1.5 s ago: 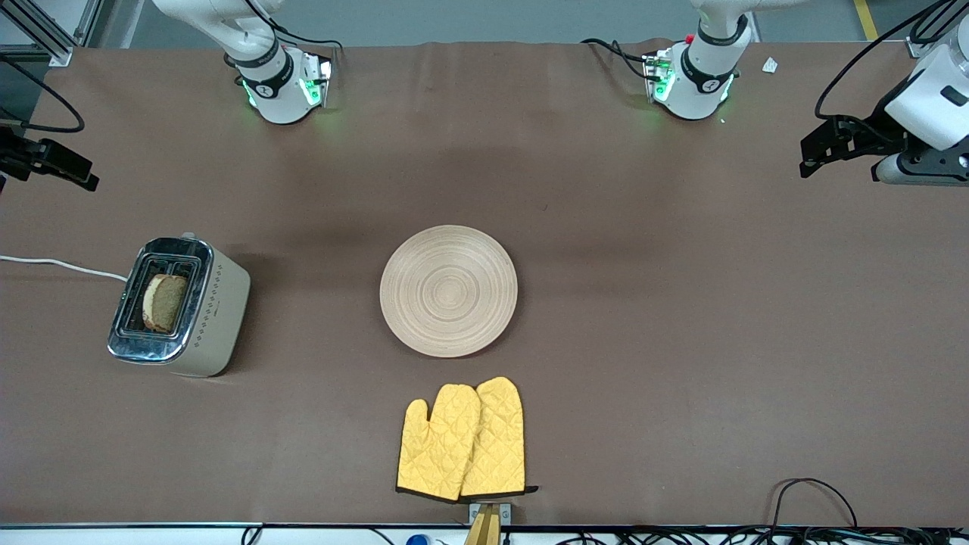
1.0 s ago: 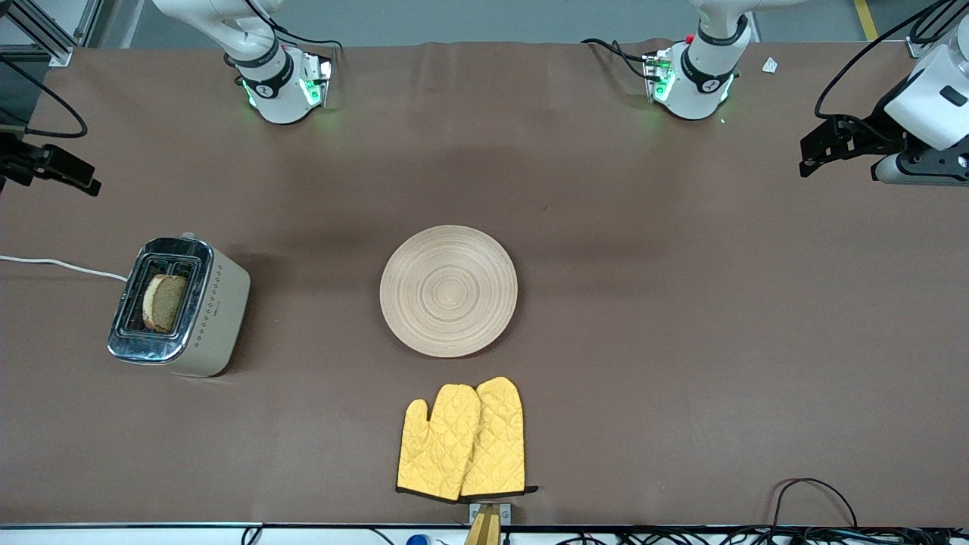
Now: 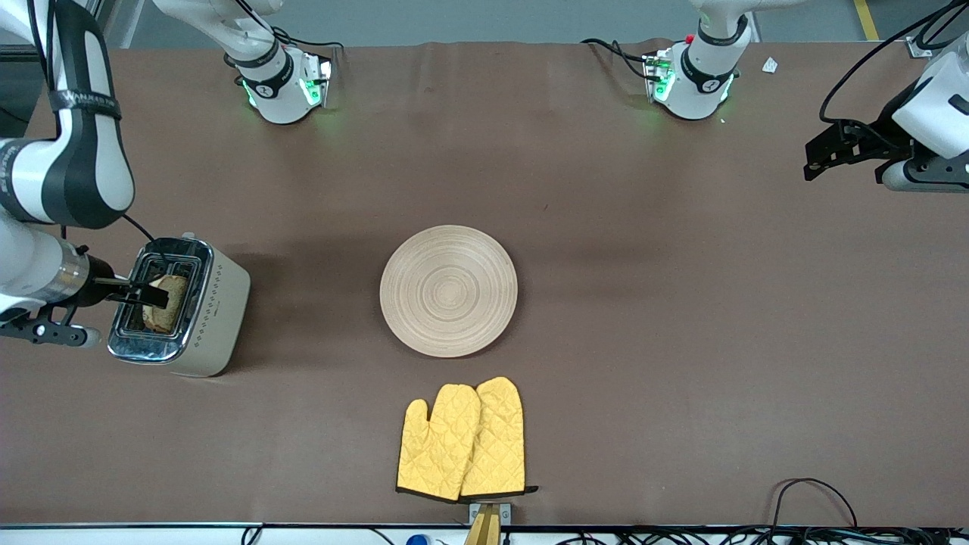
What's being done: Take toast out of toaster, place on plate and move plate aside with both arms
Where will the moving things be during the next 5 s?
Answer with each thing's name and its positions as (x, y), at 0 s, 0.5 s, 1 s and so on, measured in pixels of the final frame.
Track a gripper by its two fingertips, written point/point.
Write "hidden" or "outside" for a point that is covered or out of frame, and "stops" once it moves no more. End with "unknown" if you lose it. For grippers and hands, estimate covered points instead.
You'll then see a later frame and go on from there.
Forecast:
slice of toast: (164, 303) (164, 303) (164, 303) (170, 287) (291, 271) (408, 279) (473, 301) (483, 306) (466, 299) (448, 300) (431, 298)
robot's left gripper: (807, 176)/(872, 179) (808, 179)/(872, 181) (808, 179)/(872, 182) (807, 180)/(871, 183) (800, 184)/(862, 187) (782, 192)/(839, 197) (767, 206)/(816, 211) (755, 226)/(794, 229) (738, 236)/(771, 238) (729, 238)/(761, 239) (713, 241)/(742, 240)
robot's right gripper: (110, 294)/(160, 302) (117, 294)/(163, 303) (143, 295)/(158, 298) (152, 282)/(156, 283) (276, 246)/(280, 247) (398, 259)/(401, 260) (468, 282)/(471, 283) (479, 292)/(482, 293) (450, 286)/(452, 287) (424, 290)/(426, 290) (399, 284)/(404, 285)

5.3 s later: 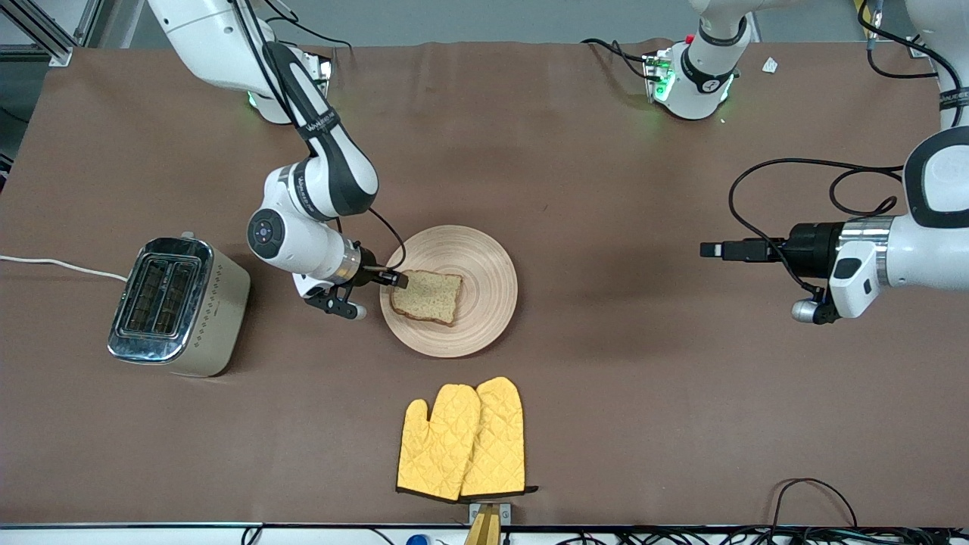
slice of toast: (425, 297) (425, 297) (425, 297) (425, 297) (425, 297) (425, 297) (425, 297) (425, 295) (427, 295) (438, 315) (496, 337)
round wooden plate: (448, 291) (448, 291) (448, 291) (448, 291) (448, 291) (448, 291) (448, 291) (448, 290) (449, 292) (458, 311) (520, 331)
robot's left gripper: (701, 250)/(727, 248) (655, 273)/(681, 270) (586, 307)/(603, 304) (573, 309)/(585, 316) (539, 302)/(548, 312) (520, 299)/(529, 307) (509, 293)/(518, 300) (505, 291)/(510, 295) (505, 292)/(506, 293) (511, 306)/(513, 307) (584, 326)/(585, 327)
robot's right gripper: (384, 278)/(404, 284) (330, 263)/(366, 271) (152, 236)/(193, 234) (12, 179)/(84, 180) (32, 190)/(100, 189) (49, 188)/(114, 187) stops

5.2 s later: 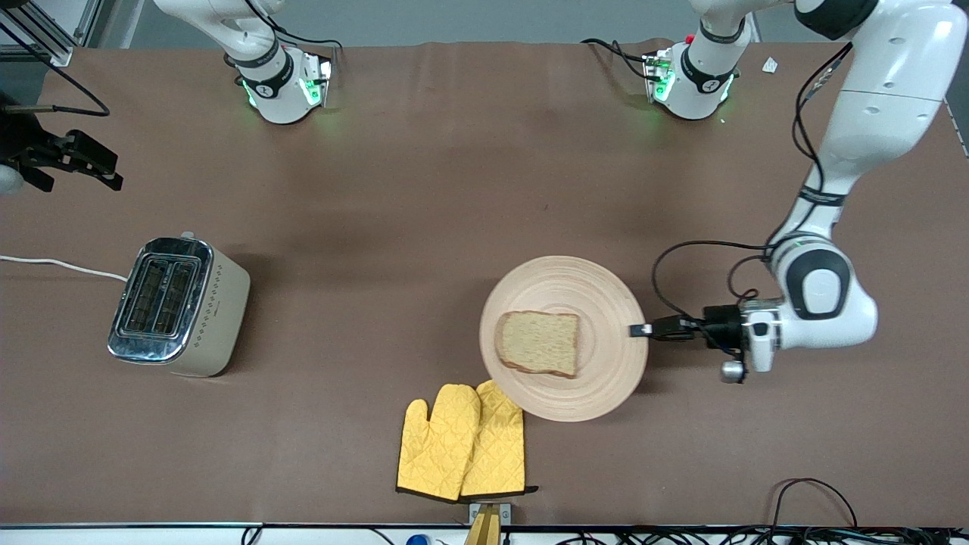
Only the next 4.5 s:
slice of toast: (538, 344) (627, 344) (667, 336) (676, 341) stops
round wooden plate: (563, 338) (653, 340) (691, 332) (699, 335) stops
robot's left gripper: (631, 332)/(632, 333) (724, 329)/(724, 330) (749, 323)/(749, 324) (757, 325)/(757, 326) (765, 325)/(765, 327) (815, 332)/(823, 333) (830, 326)/(849, 317) (806, 286)/(842, 270) (807, 239)/(865, 226) (794, 183)/(859, 179)

